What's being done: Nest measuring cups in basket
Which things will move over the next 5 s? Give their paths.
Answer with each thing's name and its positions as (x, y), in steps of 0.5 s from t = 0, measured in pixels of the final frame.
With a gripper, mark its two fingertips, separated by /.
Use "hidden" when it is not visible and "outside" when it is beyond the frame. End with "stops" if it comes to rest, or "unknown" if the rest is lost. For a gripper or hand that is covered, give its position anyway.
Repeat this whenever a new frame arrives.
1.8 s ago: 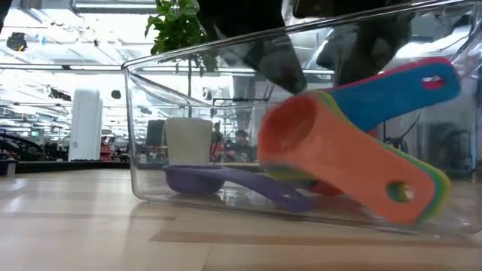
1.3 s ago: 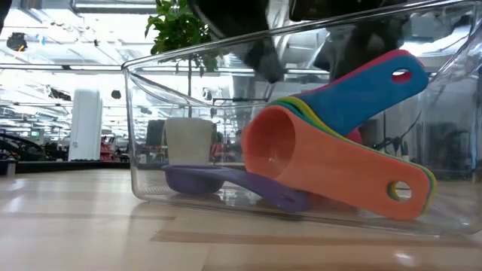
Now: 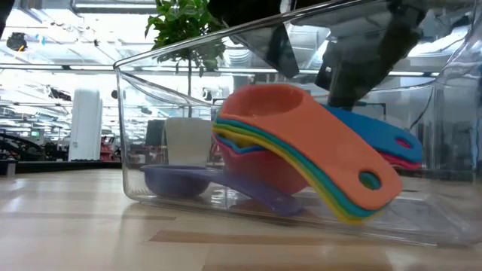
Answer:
stack of colorful nested measuring cups: (301, 149) (304, 152) (307, 152) (307, 152) (290, 145) stops
robot's left gripper: (293, 75)/(293, 75) (267, 54)/(267, 54) (250, 34)/(250, 34) (164, 36)/(164, 36) (128, 33)/(128, 33) (97, 30)/(97, 30) (71, 62)/(71, 62) (181, 42)/(181, 42) (223, 60)/(223, 60) (224, 93)/(223, 92) (206, 127)/(197, 119)
robot's right gripper: (330, 115)/(329, 117) (341, 125)/(340, 126) (335, 62)/(335, 64) (296, 69)/(296, 70) (264, 86)/(264, 87) (255, 48)/(255, 51) (369, 20)/(369, 23) (436, 41)/(436, 42) outside outside outside

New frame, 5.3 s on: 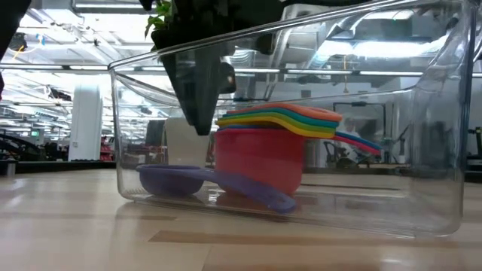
clear plastic bin: (297, 122) (288, 123) (279, 125) (281, 127) (285, 127) stops
robot's left gripper: (201, 134)/(193, 126) (196, 157)/(185, 153) (190, 160)/(181, 158) (186, 160)/(182, 158) (213, 112)/(214, 101) (128, 69)/(120, 54) (85, 37)/(68, 30) (50, 60)/(42, 54) (76, 73)/(73, 65) (85, 70)/(83, 63) (87, 70)/(86, 63)
robot's right gripper: outside outside outside outside outside outside outside outside (197, 62)/(198, 63) (233, 99)/(234, 99) (293, 124)/(294, 124)

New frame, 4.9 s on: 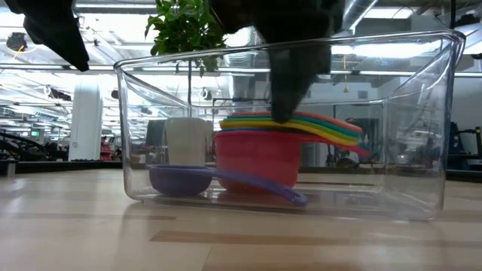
purple measuring cup: (210, 182) (212, 182) (214, 182) (219, 181) stops
robot's left gripper: (87, 70)/(86, 63) (88, 70)/(87, 63) (87, 70)/(86, 63) (88, 69)/(88, 62) (83, 71)/(82, 63) (83, 71)/(82, 63) (86, 69)/(86, 61) (88, 68)/(88, 59) (91, 64)/(92, 53) stops
robot's right gripper: (274, 119)/(274, 119) (278, 104)/(278, 105) (318, 155)/(318, 156) (308, 130)/(308, 131) (205, 17)/(204, 19) (209, 82)/(208, 82) (211, 121)/(207, 120) (215, 152)/(196, 146) (221, 157)/(191, 146) (216, 158)/(187, 144) (249, 163)/(212, 156)

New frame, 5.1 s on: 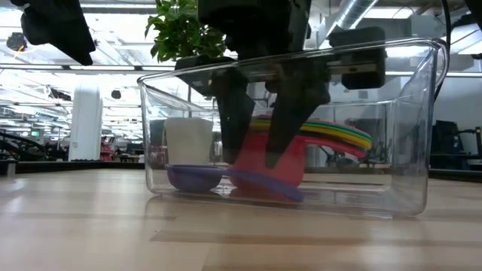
stack of colorful nested measuring cups: (283, 150) (289, 150) (293, 150) (292, 149) (292, 149) (292, 149) (292, 149) (293, 149) (293, 149) (292, 149) (304, 149)
purple measuring cup: (221, 180) (241, 175) (248, 175) (238, 180) (236, 181) (236, 181) (236, 181) (237, 180) (237, 181) (230, 180) (236, 181)
robot's left gripper: (91, 64)/(92, 53) (91, 64)/(92, 53) (90, 64)/(90, 54) (90, 65)/(90, 54) (90, 65)/(90, 54) (90, 65)/(90, 54) (87, 65)/(87, 54) (87, 65)/(87, 54) (86, 65)/(85, 55) stops
robot's right gripper: (265, 165)/(226, 160) (241, 168)/(206, 160) (259, 185)/(224, 177) (219, 147)/(203, 142) (213, 146)/(207, 145) (203, 149)/(198, 148) (200, 148)/(198, 148) (211, 162)/(210, 161) (208, 163)/(207, 162) (207, 163)/(206, 162) (206, 165)/(210, 166)

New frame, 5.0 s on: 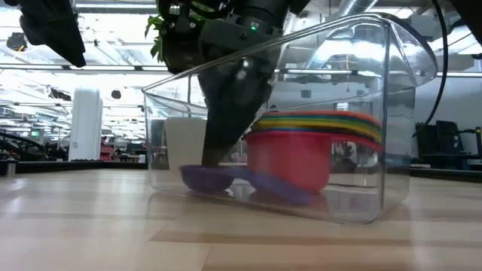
purple measuring cup: (236, 181) (232, 181) (232, 181) (232, 181) (230, 175) (222, 173) (226, 182) (228, 178) (228, 181) (236, 183) (240, 180)
robot's right gripper: (206, 165)/(210, 166) (209, 166)/(213, 166) (213, 157)/(215, 157) (213, 153)/(217, 153) (209, 164)/(213, 163) (207, 167)/(212, 166) (212, 156)/(217, 156) (218, 163)/(222, 162) (208, 160)/(213, 159) (211, 164)/(216, 164) (218, 165)/(223, 166)

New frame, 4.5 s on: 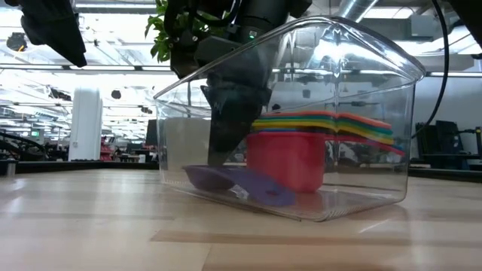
purple measuring cup: (236, 183) (240, 180) (244, 177) (247, 175) (256, 173) (260, 172) (258, 172) (256, 171) (258, 169) (258, 169) (247, 172)
robot's right gripper: (211, 164)/(216, 164) (218, 165)/(223, 166) (219, 165)/(222, 165) (218, 164)/(220, 165) (218, 164)/(222, 165) (227, 163)/(221, 166) (213, 158)/(208, 161) (204, 156)/(201, 158) (208, 174)/(199, 172) (211, 179)/(200, 176) (208, 177)/(205, 176)

